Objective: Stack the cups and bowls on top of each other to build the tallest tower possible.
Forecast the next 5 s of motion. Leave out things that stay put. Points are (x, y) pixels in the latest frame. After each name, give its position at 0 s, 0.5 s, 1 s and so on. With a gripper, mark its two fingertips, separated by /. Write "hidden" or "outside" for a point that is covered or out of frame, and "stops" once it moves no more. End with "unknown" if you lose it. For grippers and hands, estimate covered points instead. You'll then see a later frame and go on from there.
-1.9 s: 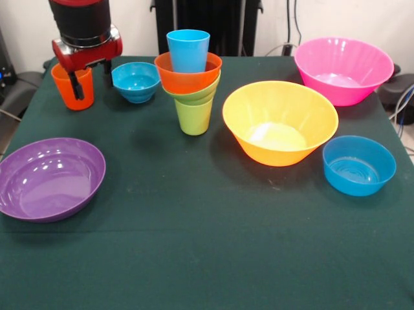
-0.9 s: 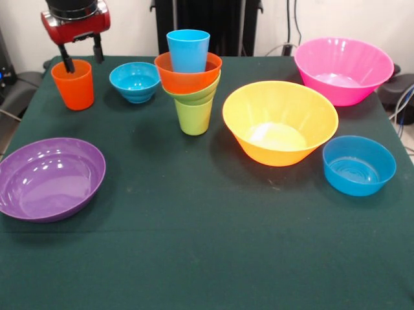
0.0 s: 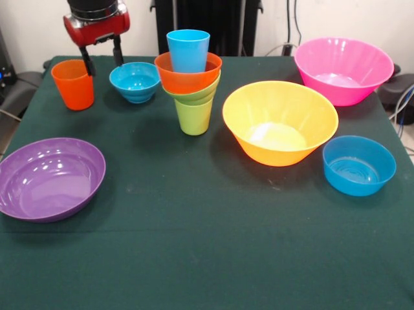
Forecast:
small light blue ridged bowl: (135, 82) (135, 82) (135, 82) (135, 82) (135, 82) (136, 82) (140, 81) (147, 78) (148, 76) (139, 73) (125, 66)
gripper: (117, 63)/(98, 70) (120, 69)/(100, 76) (124, 72)/(105, 79) (131, 74)/(113, 82) (129, 76)/(111, 83) (129, 80)/(112, 88) (140, 84)/(124, 92) (141, 85)/(132, 90) (138, 86)/(136, 87) (133, 82)/(133, 82) (109, 73)/(109, 73)

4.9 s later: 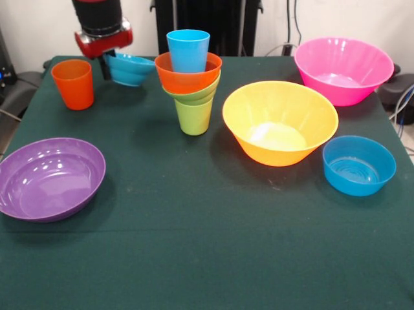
small light blue ridged bowl: (129, 69) (110, 53) (108, 39) (110, 25) (113, 11) (121, 5) (135, 2) (148, 0) (158, 0) (168, 0) (182, 0)
gripper: (113, 75)/(113, 75) (92, 59)/(92, 59) (89, 44)/(89, 44) (89, 33)/(89, 33) (90, 16)/(90, 16) (96, 10)/(96, 10) (109, 9)/(109, 9) (126, 8)/(126, 8) (133, 2)/(133, 2) outside outside

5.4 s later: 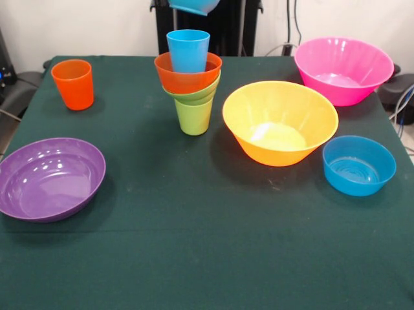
small light blue ridged bowl: (194, 0) (192, 0) (186, 0) (187, 0) (192, 0) (190, 1) (187, 1) (184, 1) (189, 0) (197, 0) hidden
gripper: outside outside outside outside outside (160, 5)/(160, 5) (157, 6)/(157, 6) (152, 3)/(152, 3) (159, 1)/(159, 1) outside outside

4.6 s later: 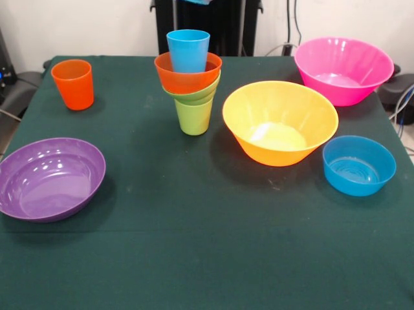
small light blue ridged bowl: (198, 0) hidden (189, 0) (199, 0) (203, 0) (202, 0) (199, 0) (195, 2) (191, 5) (189, 14) (188, 26)
gripper: outside outside outside outside outside (180, 5)/(180, 5) (178, 10)/(178, 10) (174, 11)/(174, 11) (169, 14)/(169, 14) (167, 28)/(167, 28) (167, 40)/(167, 40)

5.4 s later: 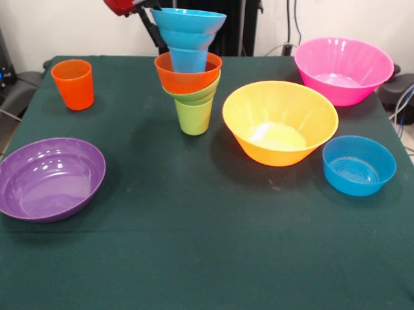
small light blue ridged bowl: (188, 28) (186, 23) (183, 14) (187, 8) (194, 6) (194, 7) (193, 7) (192, 9) stops
gripper: (167, 40)/(167, 40) (165, 35)/(165, 35) (158, 26)/(158, 26) (164, 19)/(164, 19) (171, 18)/(171, 18) (172, 18)/(172, 18) (170, 19)/(170, 19) stops

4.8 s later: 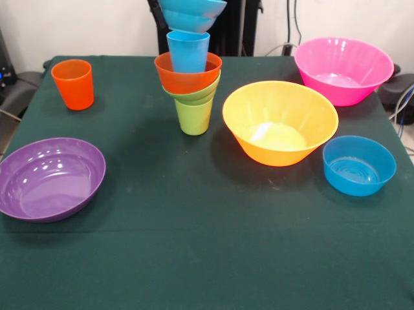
gripper: (169, 21)/(169, 21) (168, 21)/(168, 21) (165, 21)/(165, 21) (164, 21)/(164, 21) (168, 20)/(168, 20) (169, 21)/(169, 21) (170, 20)/(170, 20) (171, 20)/(171, 20) (171, 20)/(171, 20) (172, 20)/(172, 20) (177, 18)/(169, 21)

